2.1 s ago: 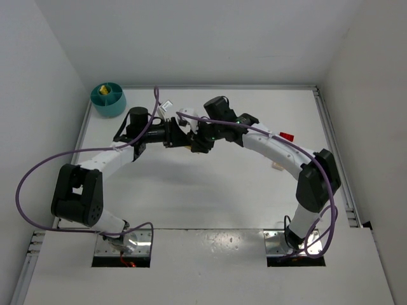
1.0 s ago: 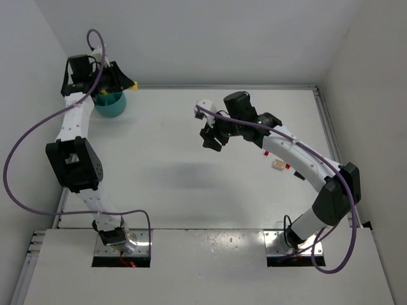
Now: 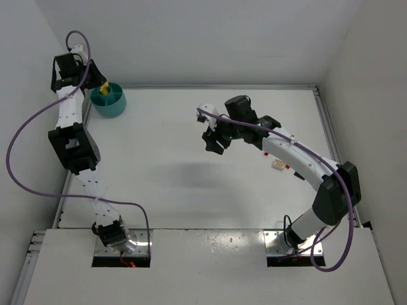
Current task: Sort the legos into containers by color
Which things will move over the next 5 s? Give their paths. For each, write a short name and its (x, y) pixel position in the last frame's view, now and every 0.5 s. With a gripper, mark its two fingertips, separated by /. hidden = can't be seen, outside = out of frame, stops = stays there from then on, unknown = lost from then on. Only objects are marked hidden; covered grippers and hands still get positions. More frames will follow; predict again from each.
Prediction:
robot's left gripper: (100, 80)/(104, 79) (98, 82)/(102, 81) (99, 86)/(103, 85) (96, 87)/(105, 85) (96, 91)/(106, 90) (82, 107)/(105, 109) (85, 115)/(108, 119) (96, 117)/(116, 119) (89, 102)/(109, 99) (91, 92)/(107, 88) (101, 104)/(118, 100)
robot's right gripper: (206, 148)/(211, 136) (206, 148)/(211, 137) (205, 149)/(210, 138) (205, 149)/(210, 138) (209, 150)/(215, 137) (246, 150)/(258, 138) (261, 161)/(272, 149) (266, 164)/(275, 153) (269, 156)/(279, 146) (275, 155)/(282, 148) (277, 165)/(284, 157)

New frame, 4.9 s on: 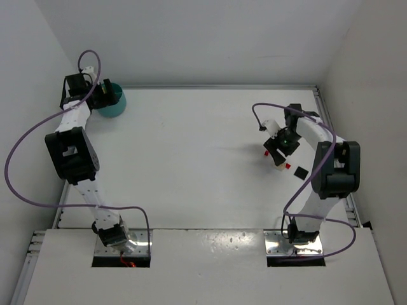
tan lego brick: (279, 165) (279, 165) (273, 152) (240, 121) (195, 121) (189, 119) (179, 116) (145, 106) (114, 94) (98, 97) (98, 100)
robot's left gripper: (101, 103)/(117, 99) (101, 103)/(118, 100) (108, 108)/(124, 105) (155, 114)/(166, 113) (182, 117)/(190, 114) (187, 118)/(191, 116) (186, 116)/(189, 114) (137, 100)/(140, 99) (107, 86)/(112, 85) (93, 92)/(98, 91) (93, 96)/(98, 95)
robot's right gripper: (277, 164)/(285, 156) (276, 169)/(283, 160) (279, 167)/(282, 163) (237, 121)/(239, 117) (196, 124)/(198, 120) (190, 122)/(192, 118) (190, 122)/(193, 115) (204, 128)/(212, 116) (210, 131)/(219, 120) stops

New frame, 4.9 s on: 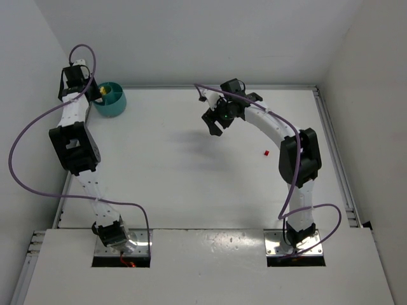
tan lego brick: (98, 99) (101, 103) (109, 103) (114, 104) hidden hidden hidden hidden hidden hidden hidden
robot's left gripper: (93, 96)/(98, 94) (99, 101)/(103, 99) (109, 102)/(114, 101) (111, 101)/(116, 100) (113, 98)/(123, 95) (98, 91)/(109, 87) (96, 99)/(108, 94) (100, 107)/(113, 101) (101, 108)/(114, 103) (111, 108)/(122, 103) (115, 102)/(126, 98)
robot's right gripper: (212, 132)/(221, 121) (212, 133)/(221, 121) (213, 132)/(221, 121) (213, 133)/(221, 121) (213, 133)/(222, 121) (214, 136)/(222, 125) (215, 138)/(223, 126) stops

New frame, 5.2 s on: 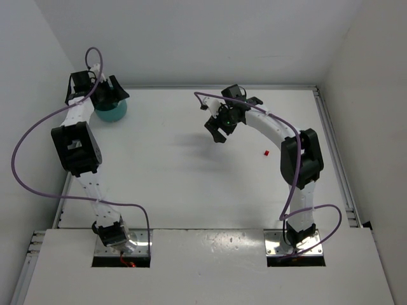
robot's left gripper: (116, 99)/(128, 95) (116, 102)/(128, 98) (112, 101)/(125, 97) (109, 102)/(122, 98) (113, 104)/(126, 100) (117, 105)/(130, 101) (123, 99)/(135, 95) (123, 98)/(135, 94) (117, 85)/(130, 82) (152, 100)/(166, 106) (161, 112)/(174, 119)
robot's right gripper: (216, 140)/(224, 128) (218, 142)/(226, 129) (218, 142)/(226, 129) (218, 142)/(226, 129) (218, 142)/(226, 129) (219, 141)/(226, 129) (219, 142)/(227, 129) (219, 142)/(227, 129) (219, 142)/(227, 130) (261, 149)/(273, 142) (295, 177)/(308, 168)

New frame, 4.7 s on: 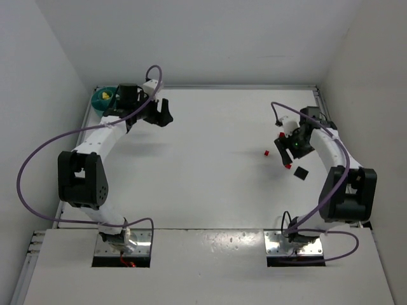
robot's right gripper: (285, 164)/(298, 156) (298, 178)/(310, 168) (298, 176)/(308, 164) (298, 177)/(305, 169) (299, 177)/(304, 171) (290, 166)/(292, 164) (290, 176)/(298, 165) (298, 178)/(308, 166) (298, 177)/(308, 166) (297, 178)/(306, 167) (299, 177)/(304, 171)

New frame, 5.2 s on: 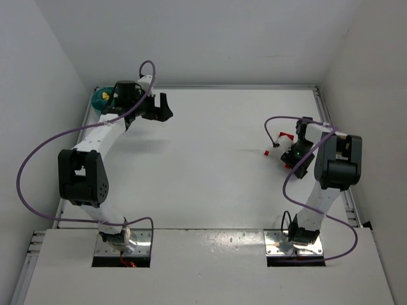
black square lego plate: (300, 172) (284, 151) (231, 130) (201, 129) (196, 130) (198, 132) (196, 130) (195, 131) (180, 125) (127, 107) (83, 91)
robot's left gripper: (154, 109)/(171, 113) (159, 115)/(175, 117) (172, 115)/(181, 111) (184, 123)/(189, 120) (188, 126)/(192, 123) (186, 128)/(190, 124) (188, 129)/(191, 126) (190, 129)/(191, 127) (188, 128)/(188, 128) (134, 106)/(134, 106) (80, 91)/(80, 91)
robot's right gripper: (299, 177)/(304, 171) (282, 153)/(287, 147) (220, 134)/(224, 128) (199, 130)/(202, 123) (196, 133)/(199, 125) (198, 135)/(201, 128) (197, 133)/(200, 126) (195, 134)/(198, 127) (193, 139)/(201, 122) (211, 137)/(222, 121) (220, 133)/(232, 119)

